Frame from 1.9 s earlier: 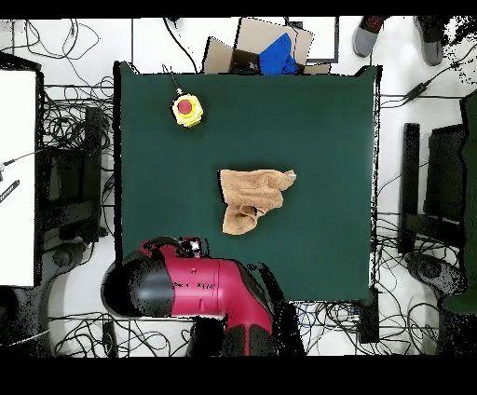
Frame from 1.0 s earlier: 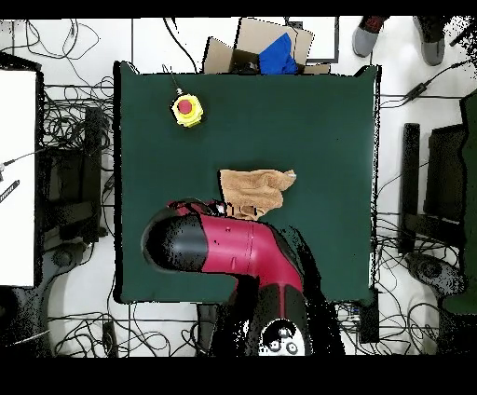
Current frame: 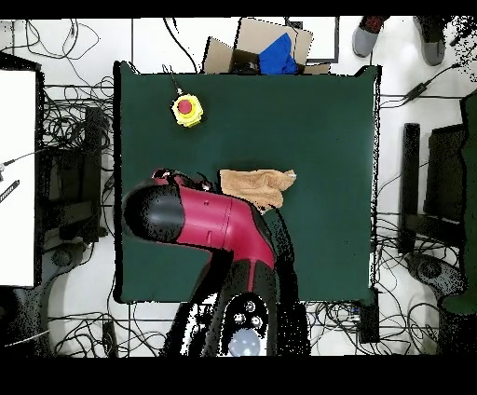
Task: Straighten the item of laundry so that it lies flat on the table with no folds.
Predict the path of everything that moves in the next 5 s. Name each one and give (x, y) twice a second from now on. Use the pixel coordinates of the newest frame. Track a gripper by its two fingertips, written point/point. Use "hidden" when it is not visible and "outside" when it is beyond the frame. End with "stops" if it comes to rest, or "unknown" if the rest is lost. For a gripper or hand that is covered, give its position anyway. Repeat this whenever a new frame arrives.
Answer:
gripper: (182, 175)/(199, 180) (193, 169)/(209, 176) (199, 161)/(215, 168) (203, 149)/(217, 158) (206, 142)/(219, 152) (218, 141)/(230, 152) (229, 138)/(241, 150) (237, 146)/(248, 157) (243, 143)/(253, 155) (250, 141)/(260, 153) (251, 142)/(262, 153)

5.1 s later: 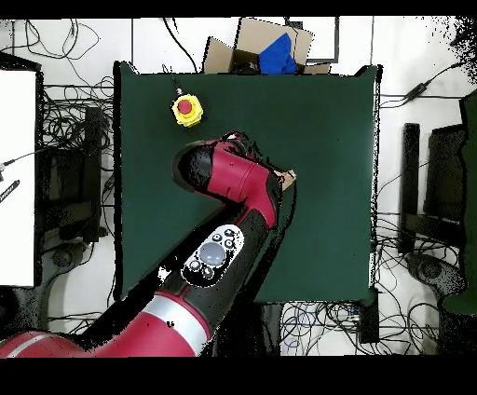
gripper: (251, 142)/(261, 153) (250, 144)/(260, 155) (250, 145)/(260, 157) (248, 144)/(258, 156) (250, 154)/(260, 165) (252, 162)/(261, 173) (252, 162)/(261, 174) (250, 156)/(260, 168) (248, 155)/(258, 167) (246, 160)/(256, 171) (248, 164)/(256, 173)

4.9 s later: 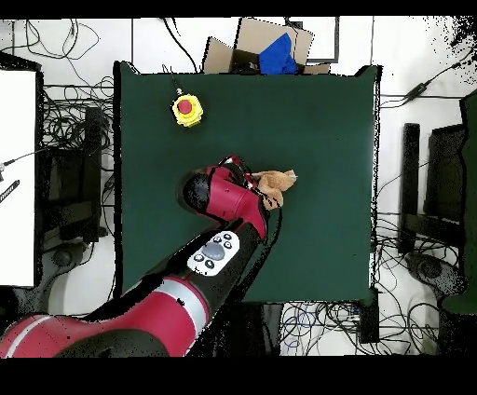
gripper: (247, 163)/(257, 173) (252, 168)/(252, 168) (250, 168)/(250, 168) (229, 174)/(229, 174) (213, 179)/(213, 179) (211, 169)/(221, 180) (219, 161)/(230, 173) (232, 157)/(242, 168) (229, 153)/(240, 164) (218, 149)/(229, 159) (212, 148)/(223, 158)

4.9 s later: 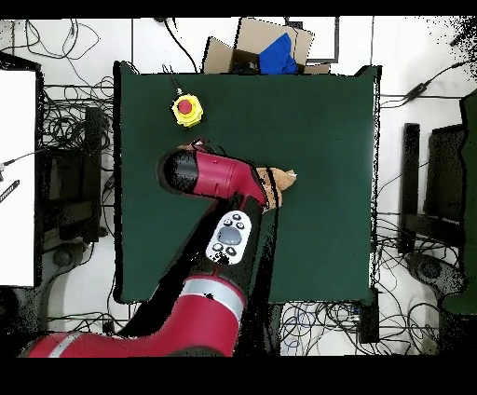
gripper: (212, 148)/(223, 158) (212, 150)/(224, 159) (209, 149)/(221, 157) (208, 148)/(220, 156) (207, 150)/(219, 158) (206, 151)/(218, 159) (201, 155)/(214, 162) (200, 160)/(213, 168) (203, 159)/(215, 166) (206, 150)/(218, 158) (212, 155)/(224, 163)

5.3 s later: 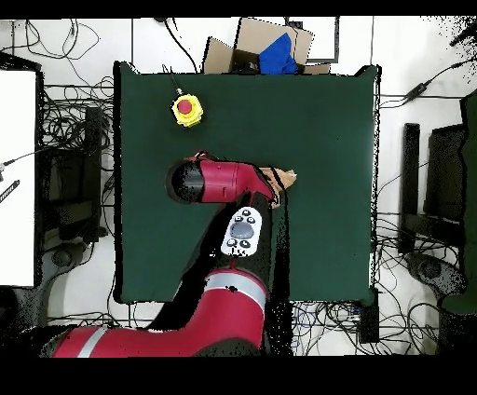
gripper: (216, 159)/(228, 167) (228, 166)/(240, 173) (232, 169)/(243, 177) (236, 174)/(237, 174) (234, 178)/(234, 178) (218, 179)/(218, 179) (201, 172)/(201, 172) (199, 169)/(199, 169) (193, 162)/(193, 162) (194, 147)/(194, 147) (203, 136)/(203, 136)

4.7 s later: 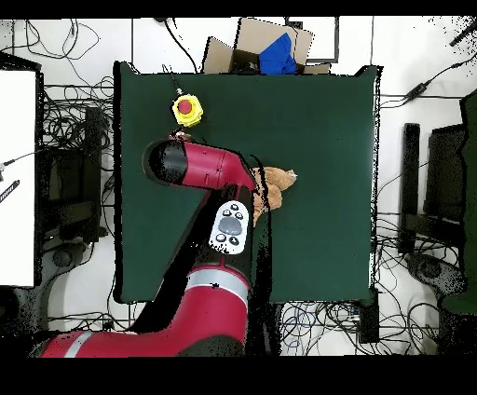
gripper: (196, 144)/(196, 144) (210, 133)/(210, 133) (232, 130)/(232, 130) (240, 131)/(252, 142) (251, 140)/(263, 150) (260, 153)/(271, 163) (261, 164)/(272, 174) (258, 167)/(269, 177) (257, 165)/(268, 174) (260, 167)/(264, 170) (259, 167)/(259, 167)

